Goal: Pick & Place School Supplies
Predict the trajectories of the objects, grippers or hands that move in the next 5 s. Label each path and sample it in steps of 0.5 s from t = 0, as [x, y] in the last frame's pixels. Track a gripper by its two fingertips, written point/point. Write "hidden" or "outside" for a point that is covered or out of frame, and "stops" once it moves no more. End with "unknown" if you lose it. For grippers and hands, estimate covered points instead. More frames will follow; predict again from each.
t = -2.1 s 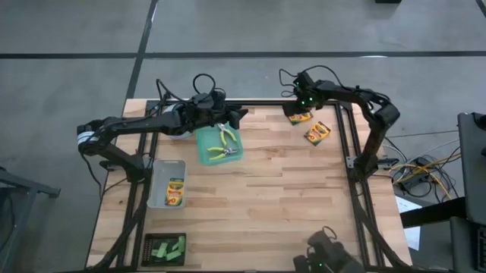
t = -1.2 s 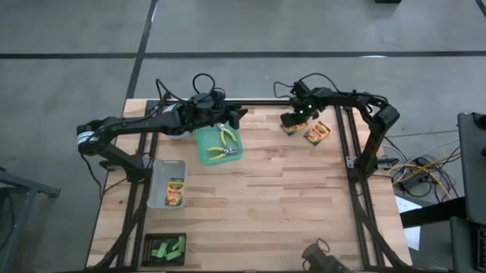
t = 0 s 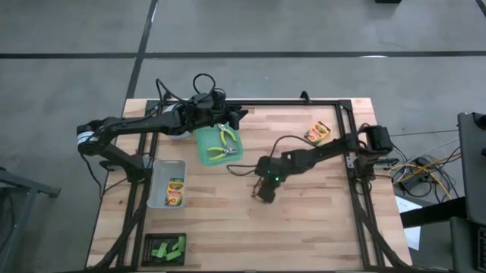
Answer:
robot's left gripper: [241, 107]/[247, 111] [241, 107]/[247, 111] [240, 141]/[247, 144] [237, 170]/[245, 171] [245, 182]/[253, 183] [250, 184]/[257, 186] [250, 183]/[257, 184] [251, 183]/[259, 184] [254, 184]/[261, 186] stops
robot's right gripper: [260, 191]/[260, 191] [256, 179]/[256, 179] [277, 158]/[277, 158] [273, 166]/[273, 166] [269, 182]/[269, 182] [270, 188]/[270, 188] [271, 189]/[271, 189] stops

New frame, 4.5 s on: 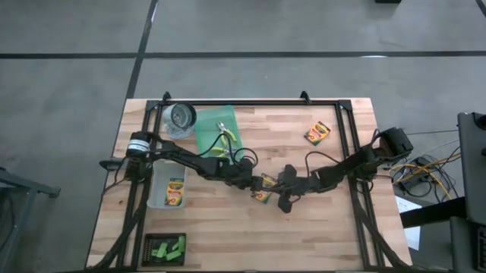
robot's right gripper: [269, 190]/[269, 190] [268, 191]/[268, 191] [269, 192]/[269, 192] [270, 192]/[270, 192] [271, 192]/[271, 192] [271, 192]/[271, 192] [271, 192]/[271, 192] [271, 192]/[271, 192] [271, 192]/[271, 192] [271, 192]/[271, 192] [277, 183]/[277, 183]

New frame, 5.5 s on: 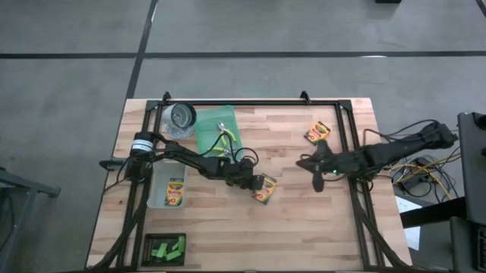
yellow crayon box: [264, 189] [271, 186] [275, 181] [257, 177] [220, 169] [190, 174] [177, 187] [175, 193] stops
robot's left gripper: [258, 187]/[261, 187] [268, 184]/[271, 184] [273, 179]/[275, 179] [262, 178]/[263, 179] [220, 160]/[222, 160] [186, 170]/[188, 170] [173, 180]/[175, 180] [172, 183]/[174, 183] stops
robot's right gripper: [295, 164]/[295, 164] [305, 160]/[305, 160] stops

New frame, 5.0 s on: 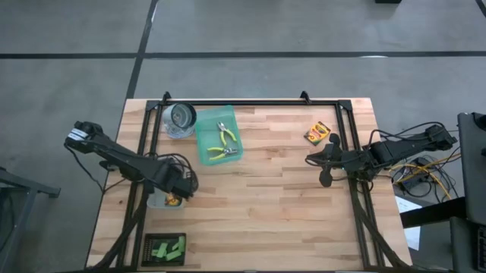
robot's left gripper: [175, 184]/[177, 184] [174, 187]/[177, 186] [173, 197]/[178, 196] [167, 199]/[175, 197] [163, 198]/[171, 196] [166, 193]/[174, 190] [199, 145]/[199, 142] [199, 125]/[203, 127] [227, 119]/[230, 124] [248, 126]/[248, 133] [257, 130]/[258, 137]
robot's right gripper: [307, 157]/[307, 157] [307, 156]/[307, 156] [307, 155]/[307, 155] [307, 155]/[307, 155] [307, 155]/[307, 155] [307, 155]/[307, 155] [308, 152]/[308, 152] [319, 125]/[319, 125] [325, 117]/[325, 117] [323, 124]/[323, 124] [318, 132]/[318, 132]

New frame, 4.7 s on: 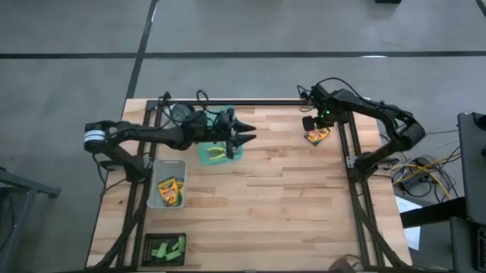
yellow crayon box: [317, 133] [317, 133] [314, 140] [298, 168] [280, 186] [279, 188] [279, 190] [272, 203] [264, 199] [261, 197] [261, 196]
robot's left gripper: [255, 128]/[256, 135] [257, 130]/[258, 137] [257, 131]/[257, 138] [257, 132]/[257, 139] [256, 132]/[257, 138] [256, 131]/[257, 138] [256, 130]/[257, 137] [255, 132]/[256, 139] [255, 133]/[256, 139] [255, 133]/[256, 139] [248, 158]/[251, 158]
robot's right gripper: [319, 128]/[319, 128] [318, 133]/[318, 133] [312, 141]/[312, 141] [296, 167]/[296, 167] [273, 191]/[273, 191] [273, 185]/[273, 185] [278, 189]/[278, 189] [268, 204]/[268, 204] [260, 196]/[260, 196] [258, 186]/[258, 186] [268, 183]/[268, 183]

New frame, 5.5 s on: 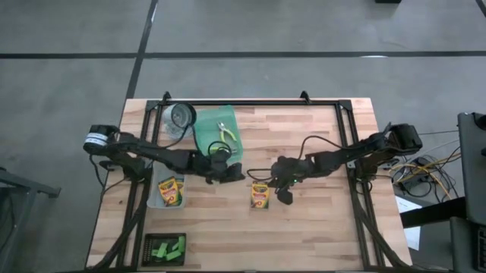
robot's left gripper: [240, 178]/[245, 177] [244, 191]/[250, 191] [252, 197]/[258, 197] [246, 196]/[252, 196] [244, 196]/[251, 196] [245, 194]/[251, 195] [249, 193]/[255, 193] [250, 190]/[256, 190] stops
robot's right gripper: [267, 186]/[267, 186] [270, 188]/[270, 188] [271, 190]/[271, 190] [265, 196]/[265, 196] [267, 196]/[267, 196] stops

